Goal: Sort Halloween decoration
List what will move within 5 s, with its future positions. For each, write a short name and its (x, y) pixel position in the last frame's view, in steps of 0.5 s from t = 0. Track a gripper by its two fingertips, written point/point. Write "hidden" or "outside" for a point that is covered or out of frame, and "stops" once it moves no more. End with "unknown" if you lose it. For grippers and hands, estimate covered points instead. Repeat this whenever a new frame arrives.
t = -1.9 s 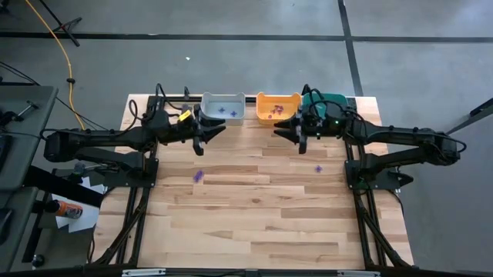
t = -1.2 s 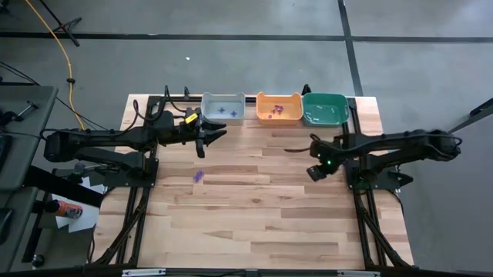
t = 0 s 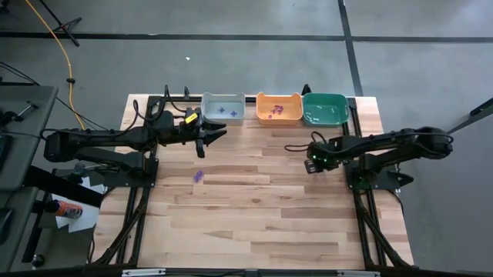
purple toy spider: hidden hidden (269, 119) (267, 123) (255, 119) hidden hidden (219, 116) hidden hidden hidden
robot's left gripper: (226, 126)/(227, 131) (226, 126)/(227, 131) (226, 125)/(227, 130) (226, 126)/(227, 131) (226, 123)/(226, 128) (222, 115)/(222, 120) (221, 113)/(221, 118) (221, 113)/(221, 118) (222, 115)/(222, 120) (226, 124)/(227, 129) (227, 127)/(227, 132)
robot's right gripper: (317, 168)/(323, 167) (311, 159)/(312, 158) (269, 121)/(269, 121) (266, 125)/(266, 125) (261, 123)/(261, 123) (233, 101)/(233, 101) (226, 105)/(227, 105) (224, 107)/(230, 104) (252, 106)/(255, 100) (276, 130)/(276, 123) (275, 134)/(275, 128)

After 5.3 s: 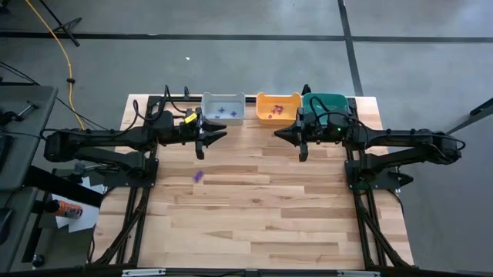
purple toy spider: (196, 178) hidden hidden hidden hidden hidden hidden hidden hidden hidden (190, 192)
robot's left gripper: (227, 127)/(227, 133) (227, 128)/(227, 133) (203, 168)/(206, 172) (196, 178)/(200, 181) (194, 179)/(197, 181) (195, 183)/(195, 183) (193, 178)/(195, 179) (195, 178)/(199, 183) (195, 178)/(198, 181) (196, 179)/(196, 180) (190, 183)/(192, 185)

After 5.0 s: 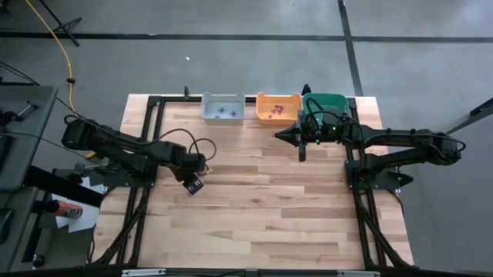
purple toy spider: hidden hidden hidden (224, 147) (231, 136) (234, 126) hidden hidden hidden (223, 116) (223, 116)
robot's left gripper: (190, 183)/(192, 185) (189, 183)/(193, 188) (190, 182)/(190, 183) (206, 167)/(206, 168) (235, 129)/(235, 129) (236, 128)/(236, 128) (226, 108)/(226, 108) (220, 110)/(220, 110) (221, 110)/(222, 111) (223, 99)/(228, 101) (226, 105)/(229, 110)

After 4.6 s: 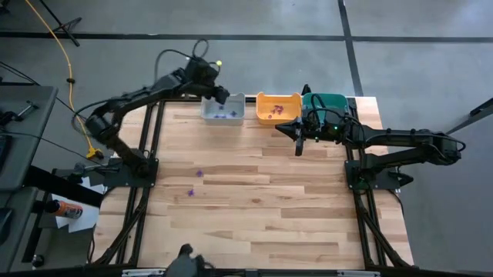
purple toy spider: (200, 174) (200, 174) (200, 174) (200, 174) (200, 174) (200, 174) (200, 174) hidden hidden hidden (239, 126)
robot's left gripper: (225, 94)/(230, 96) (228, 115)/(230, 120) (229, 138)/(230, 144) (229, 137)/(230, 144) (230, 141)/(230, 141) (229, 137)/(230, 139) (204, 152)/(209, 159) (195, 168)/(201, 174) (197, 171)/(203, 176) (200, 172)/(200, 172) (234, 133)/(234, 133)

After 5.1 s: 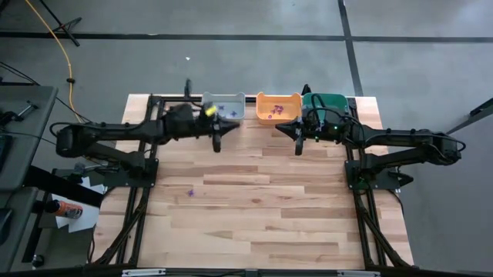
purple toy spider: (239, 126) (240, 127) (239, 115) hidden hidden hidden hidden hidden (226, 110) stops
robot's left gripper: (239, 125)/(239, 125) (241, 125)/(241, 125) (240, 113)/(240, 113) (227, 95)/(227, 95) (227, 111)/(228, 111) (225, 101)/(230, 103) (239, 101)/(242, 105) (243, 140)/(244, 146) (243, 142)/(243, 142) (243, 140)/(243, 140) (235, 150)/(235, 150)

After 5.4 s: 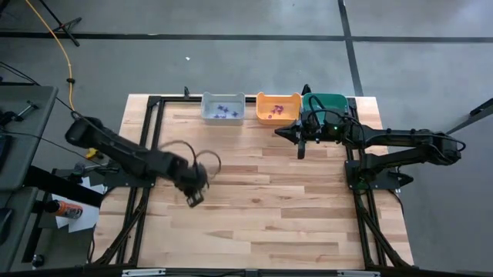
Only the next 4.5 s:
robot's left gripper: (196, 190)/(196, 190) (194, 191)/(194, 192) (188, 188)/(189, 195) (189, 188)/(190, 193) (192, 192)/(192, 192) (200, 190)/(200, 193) (199, 188)/(200, 194) (208, 184)/(208, 184) (238, 123)/(238, 123) (239, 123)/(239, 123)

